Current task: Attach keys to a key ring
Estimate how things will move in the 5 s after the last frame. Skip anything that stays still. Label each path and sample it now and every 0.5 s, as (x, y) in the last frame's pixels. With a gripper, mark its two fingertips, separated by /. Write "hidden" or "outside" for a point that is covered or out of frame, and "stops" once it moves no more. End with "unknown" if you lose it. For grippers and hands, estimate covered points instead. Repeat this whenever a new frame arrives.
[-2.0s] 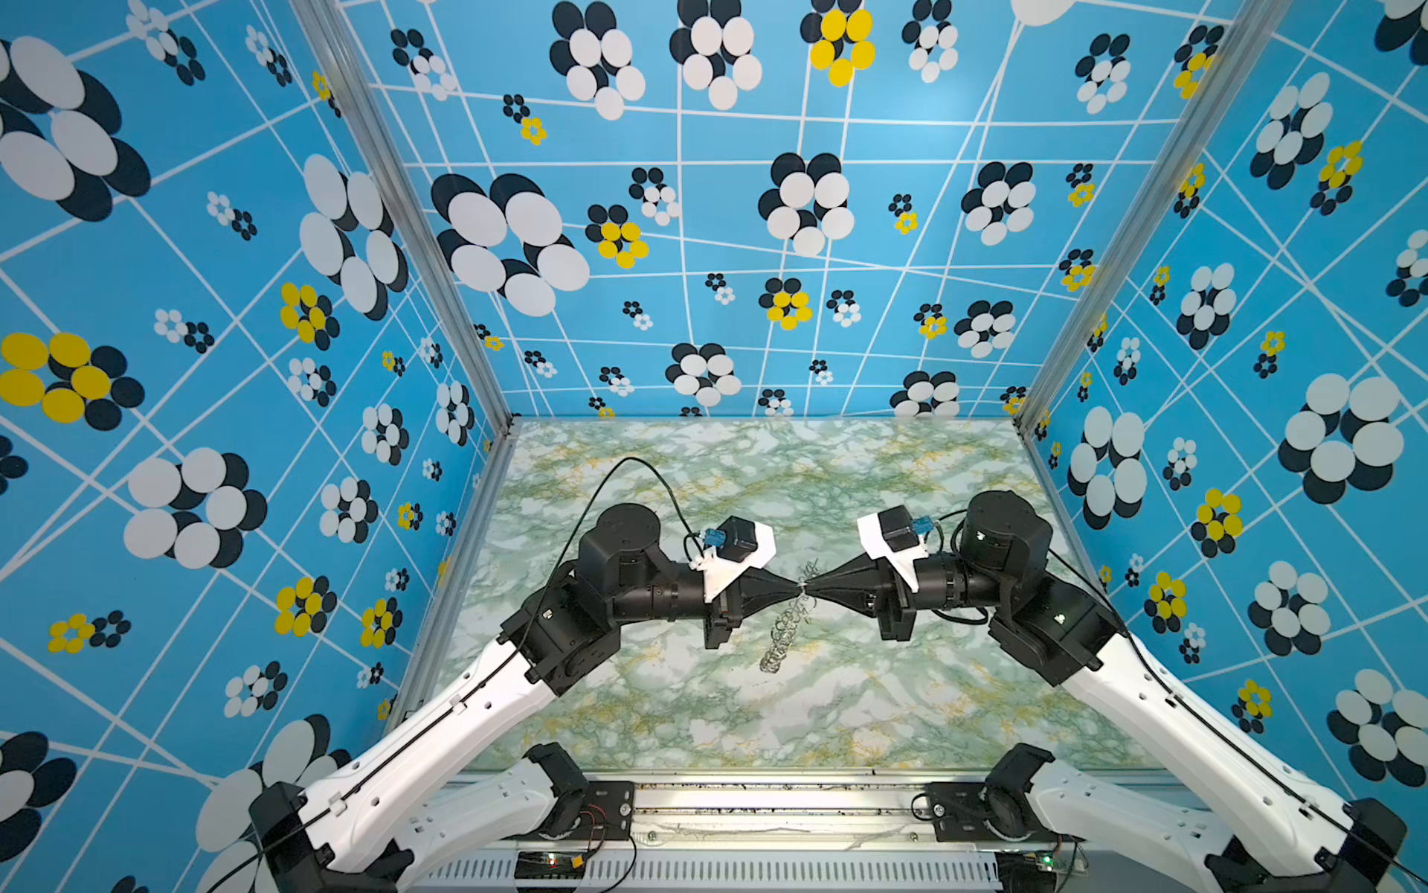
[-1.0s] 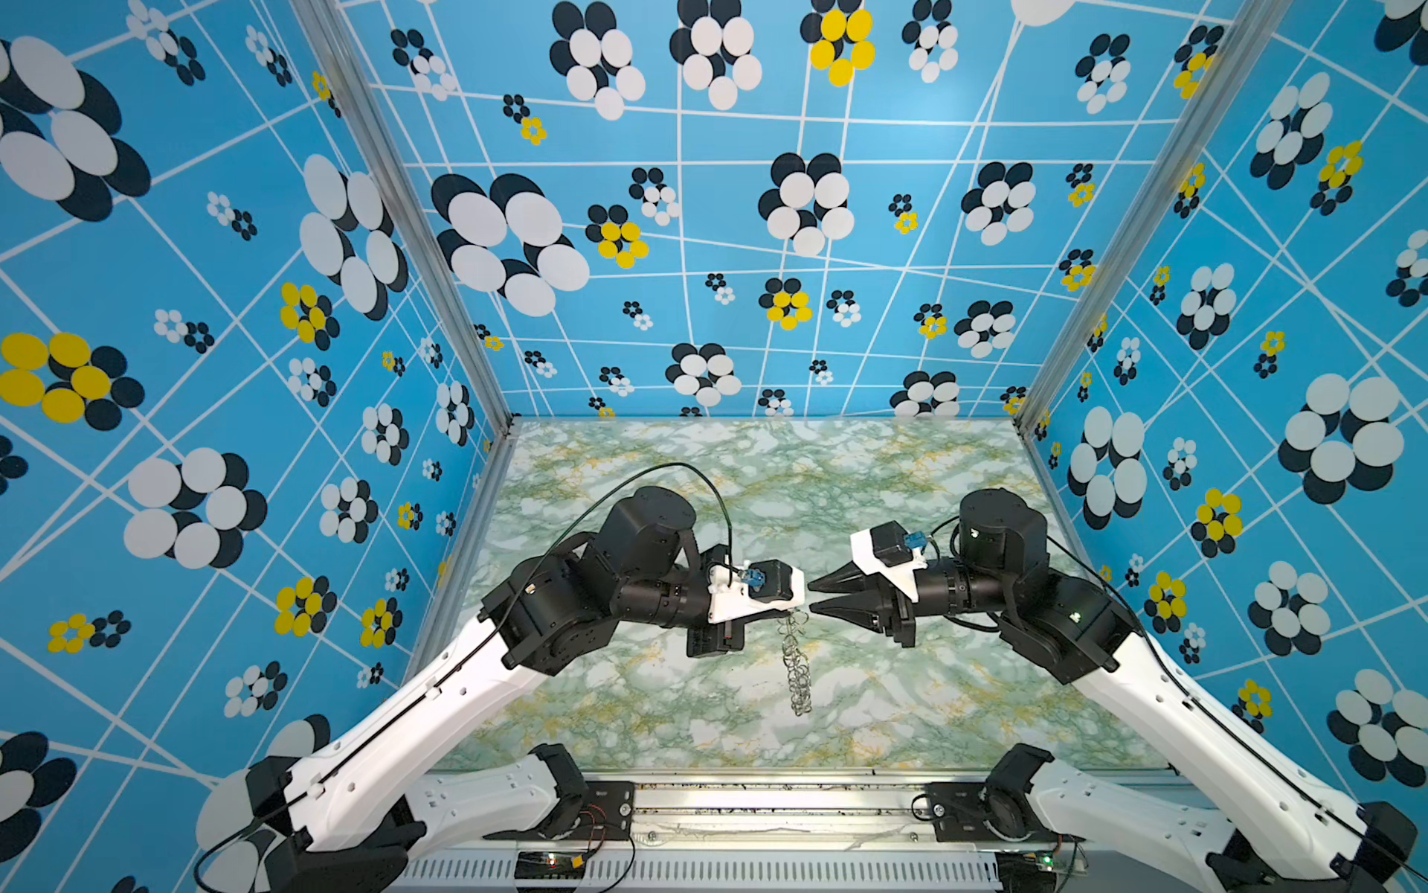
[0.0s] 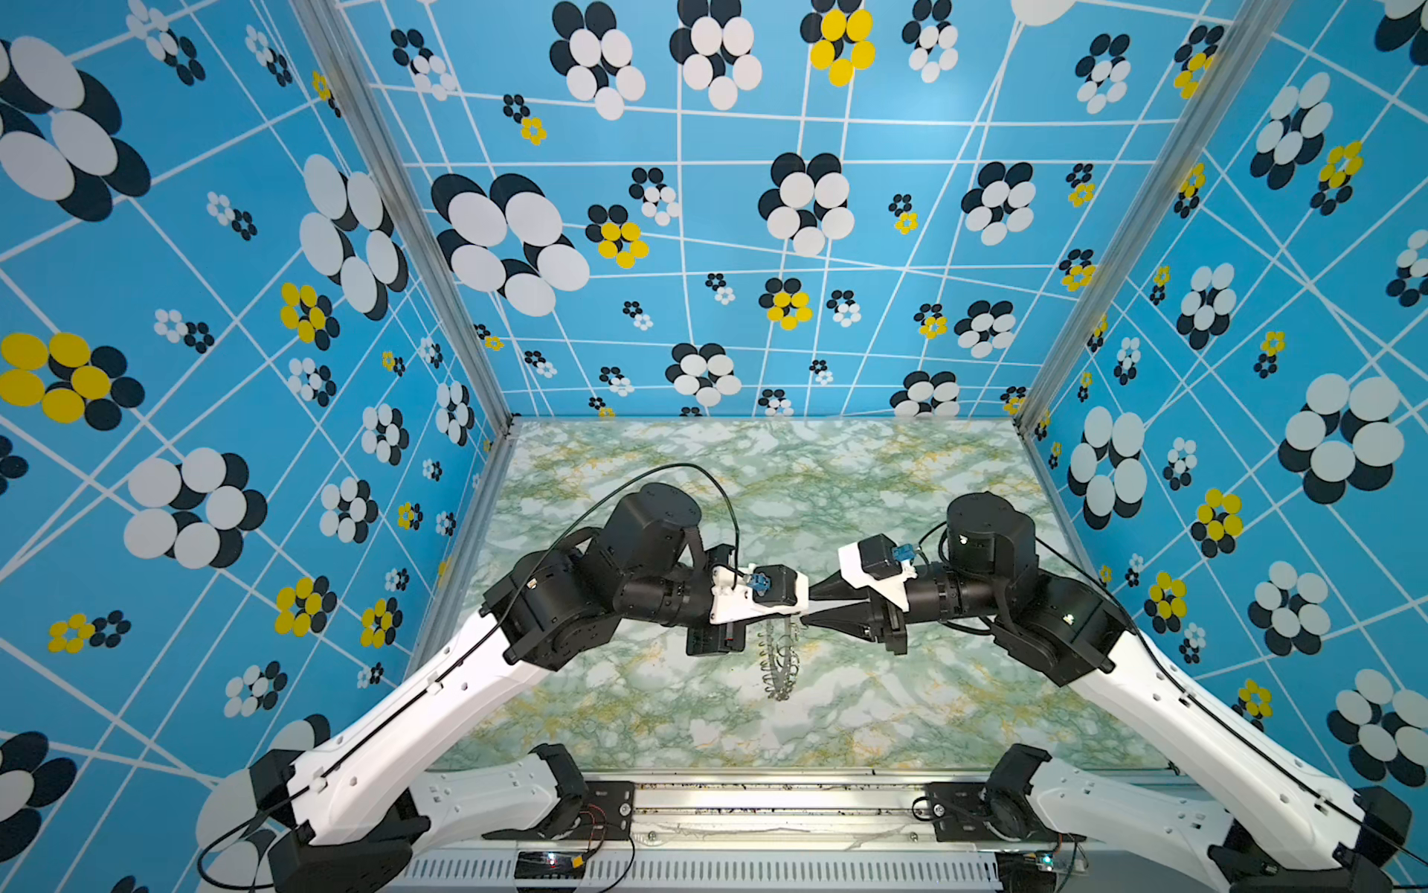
large metal key ring disc: (779, 641) (781, 641) (795, 637) (785, 628) (798, 627) stops
small silver key: (794, 616) (799, 622) (799, 619) (798, 610) (808, 605) (813, 605) stops
robot's left gripper: (788, 613)/(788, 615) (792, 608)/(792, 609) (792, 608)/(792, 609) (789, 589)/(790, 599) (790, 573)/(794, 588) (798, 585)/(800, 601) (803, 583)/(805, 595) (807, 586)/(808, 591) (806, 579)/(808, 592) stops
robot's right gripper: (801, 618)/(799, 598) (798, 618)/(797, 609) (796, 610)/(796, 609) (799, 600)/(799, 599) (804, 592)/(804, 592) (809, 589)/(809, 588) stops

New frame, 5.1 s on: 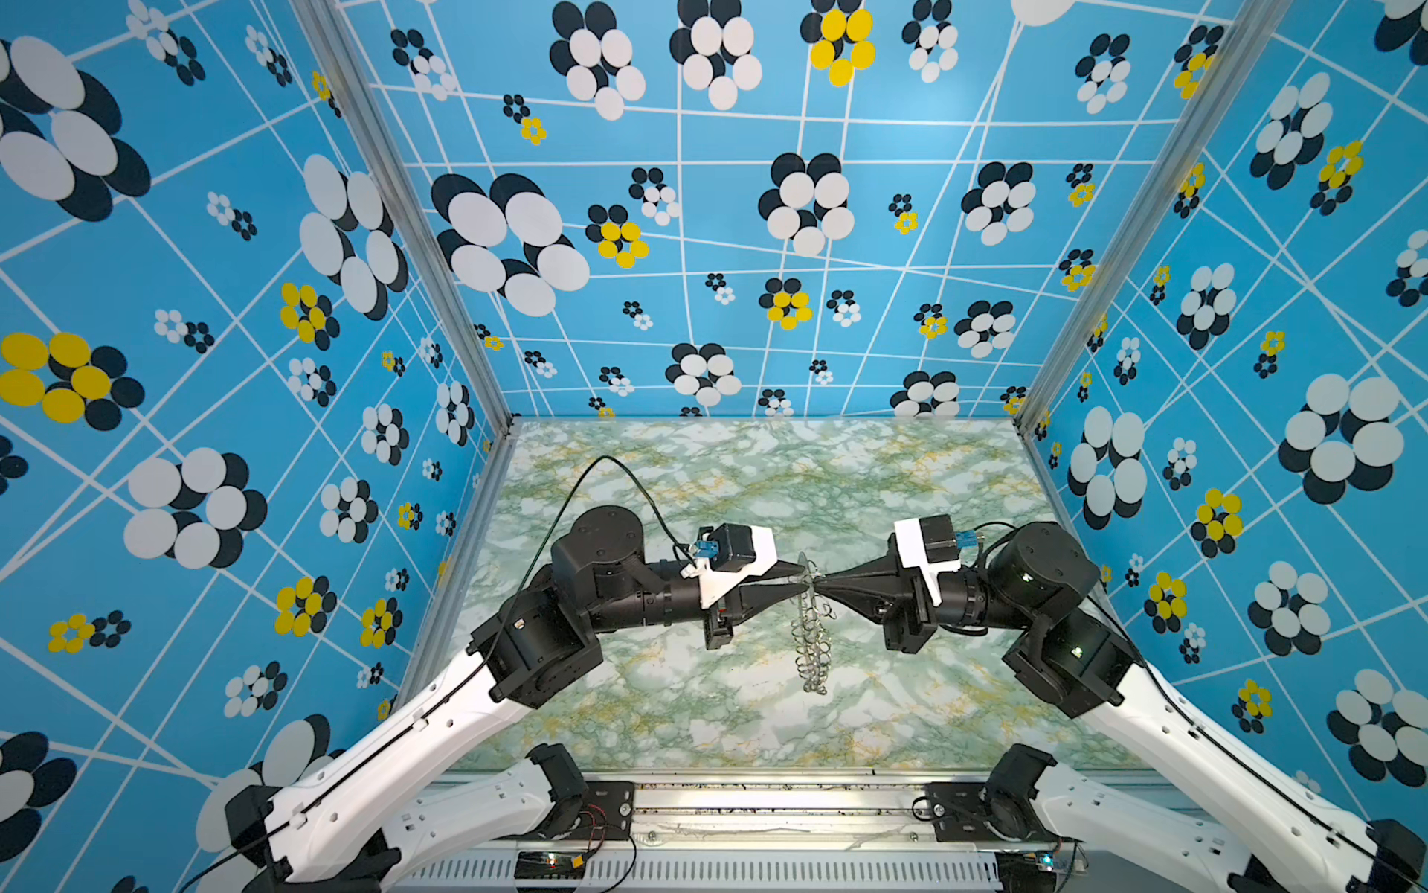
large metal key ring disc: (810, 625) (806, 609) (806, 609) (804, 612) (808, 612) (790, 603) (766, 634) (762, 645) (760, 645) (763, 636) (762, 633)
key with green tag: hidden hidden hidden hidden hidden hidden (884, 607) (884, 606) (872, 606) (835, 603) (820, 600)
robot's left gripper: (803, 570)/(807, 587) (807, 581)/(807, 583) (808, 579)/(808, 580) (810, 574)/(811, 581) (811, 578)/(811, 579) (789, 577)/(790, 579) (759, 597)/(760, 598) stops
robot's right gripper: (815, 584)/(815, 584) (815, 584)/(815, 583) (816, 582)/(816, 582) (816, 582)/(816, 582) (816, 582)/(816, 581) (822, 608)/(829, 564) (841, 566)/(885, 556) (877, 591)/(922, 603) (865, 595)/(902, 607) (809, 616)/(839, 615) (823, 591)/(846, 590)

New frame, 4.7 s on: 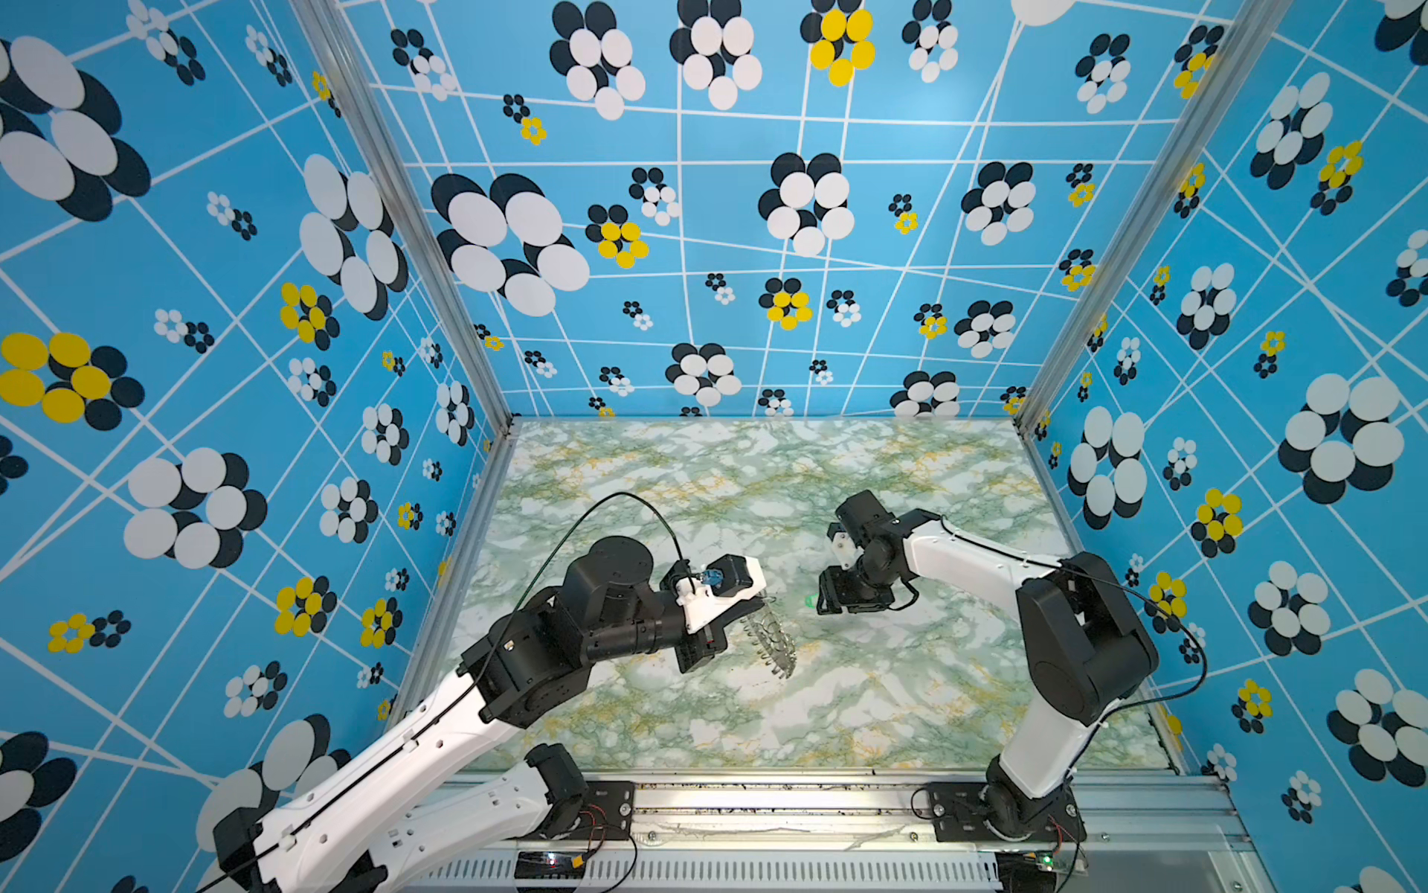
key with green tag: (817, 601) (821, 599) (824, 599) (831, 600) hidden hidden hidden (832, 618) (831, 617) (814, 612) (808, 632)
robot's right gripper: (819, 610)/(847, 609) (814, 582)/(837, 580) (826, 587)/(846, 583) (854, 618)/(874, 612) (820, 595)/(845, 589) (825, 596)/(830, 594) (829, 607)/(840, 604) (823, 611)/(834, 609) (832, 610)/(832, 610) (816, 608)/(816, 608) (809, 629)/(823, 628)

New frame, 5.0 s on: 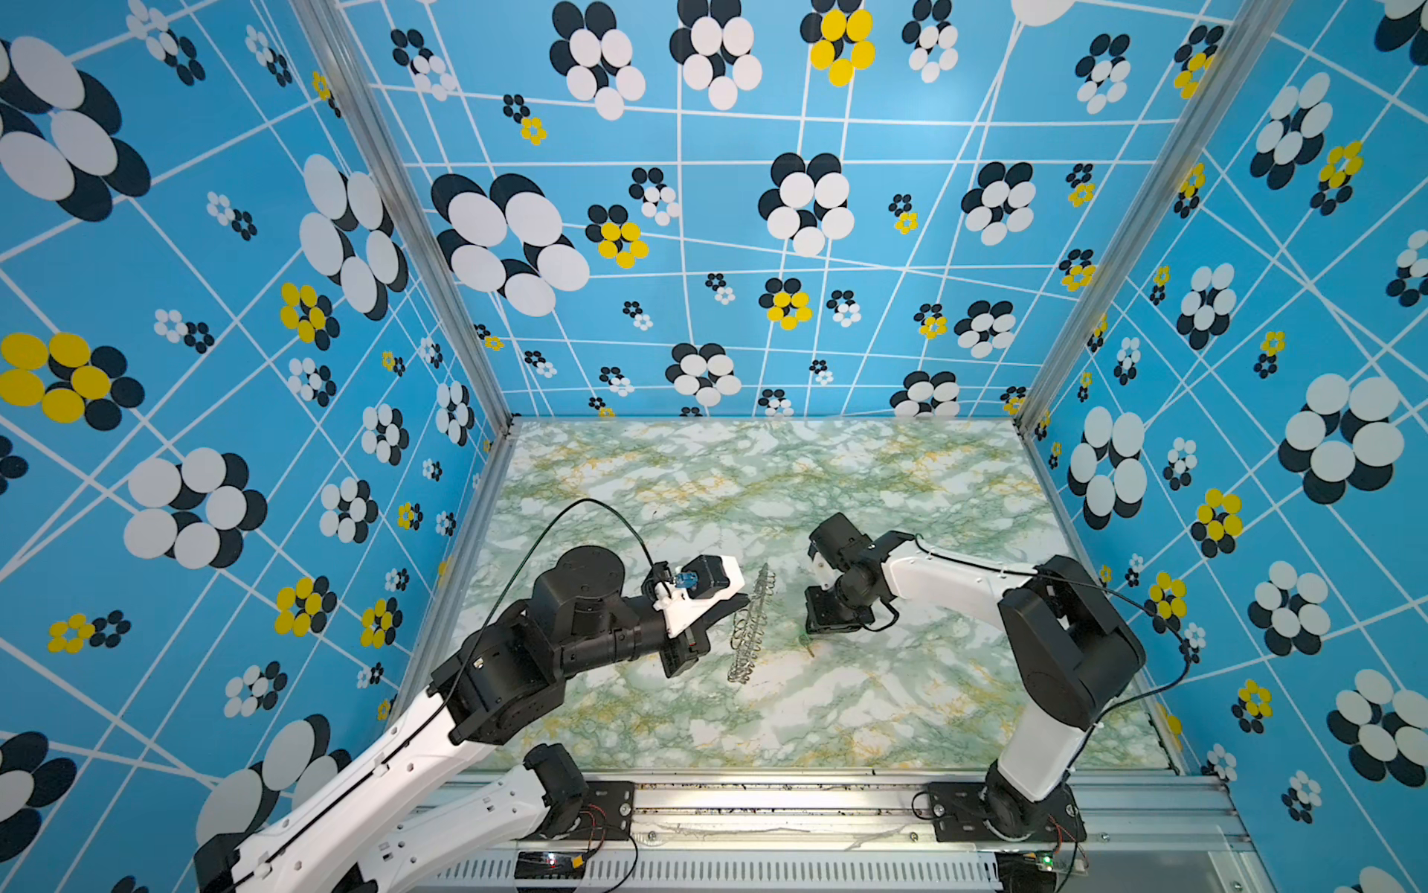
large metal key ring disc: (752, 623) (750, 632) (745, 637) (742, 638) (742, 637) (747, 638) (743, 636) (739, 638) (727, 641) stops
key with green tag: (808, 632) (797, 636) (801, 641) (805, 643) (807, 644) (813, 648) (827, 652) hidden hidden hidden (837, 652)
robot's left gripper: (746, 599)/(747, 601) (745, 600)/(746, 602) (740, 602)/(740, 603) (731, 605)/(732, 607) (731, 605)/(732, 606) (731, 605)/(732, 606) (731, 605)/(732, 607) (729, 605)/(729, 607) stops

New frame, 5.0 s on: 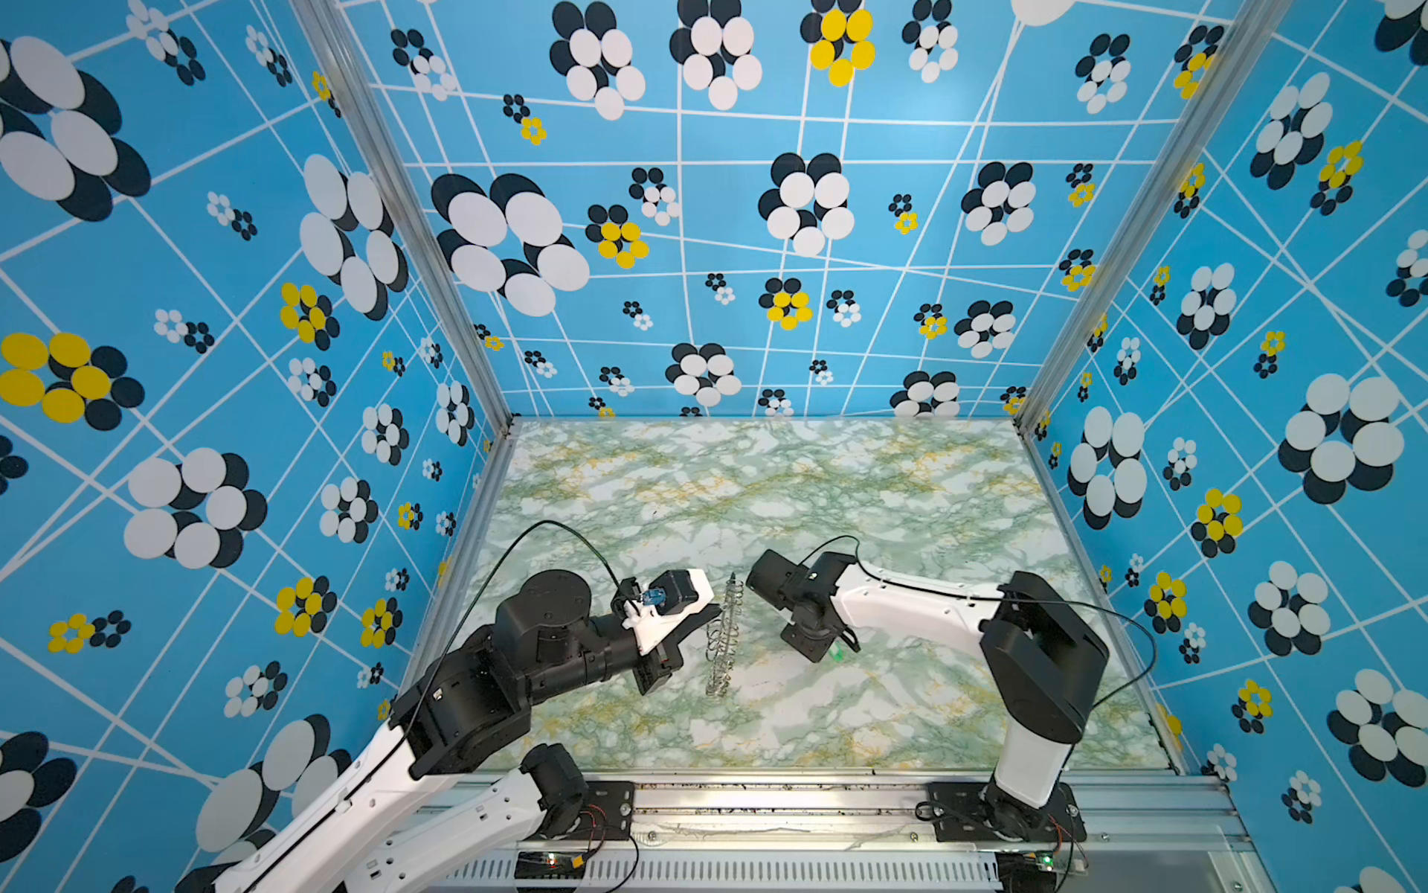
large metal key ring disc: (723, 634) (732, 638) (751, 635) (775, 626) (803, 614) (814, 621) (817, 628) (820, 631) (824, 632) (825, 631) (821, 614)
key with green tag: (837, 652) (828, 598) (810, 587) (814, 589) (832, 601) (847, 593) stops
robot's left gripper: (719, 609)/(719, 611) (732, 607)/(732, 608) (749, 601)/(749, 603) (766, 593)/(767, 595) (799, 581)/(800, 583) (811, 586)/(811, 588) (819, 587)/(819, 589) stops
robot's right gripper: (817, 630)/(817, 629) (824, 586)/(824, 586) (803, 569)/(803, 569) (824, 552)/(824, 551) (832, 581)/(832, 581) (850, 576)/(850, 575) stops

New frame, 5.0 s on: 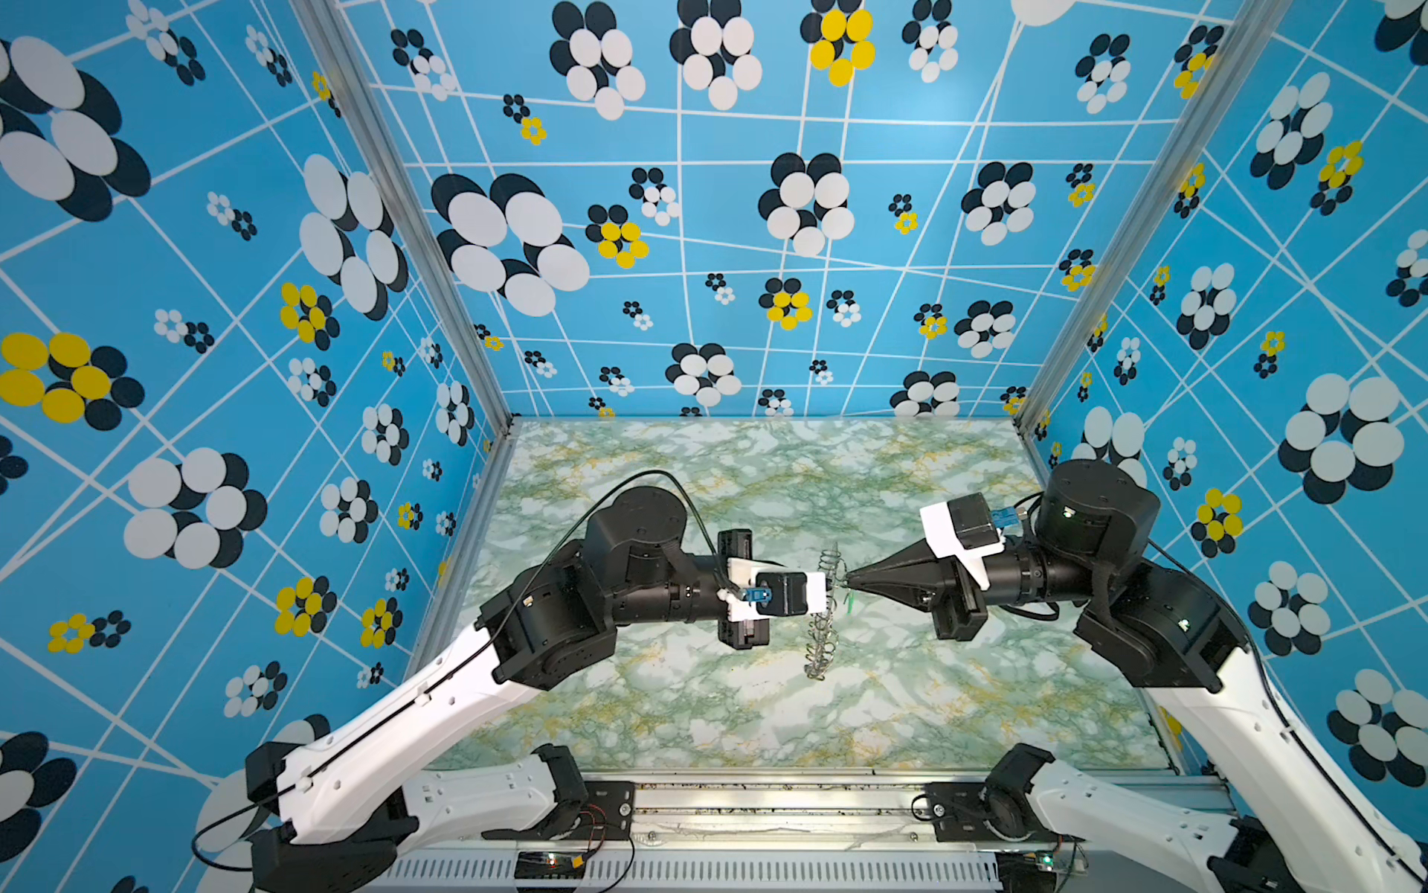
robot's right gripper: (847, 581)/(847, 580) (849, 575)/(849, 575) (849, 575)/(849, 574) (850, 575)/(850, 575) (850, 576)/(850, 576) (849, 576)/(849, 576) (849, 576)/(849, 576) (846, 577)/(846, 577) (840, 570)/(840, 570) (840, 566)/(840, 565) (851, 566)/(853, 545)

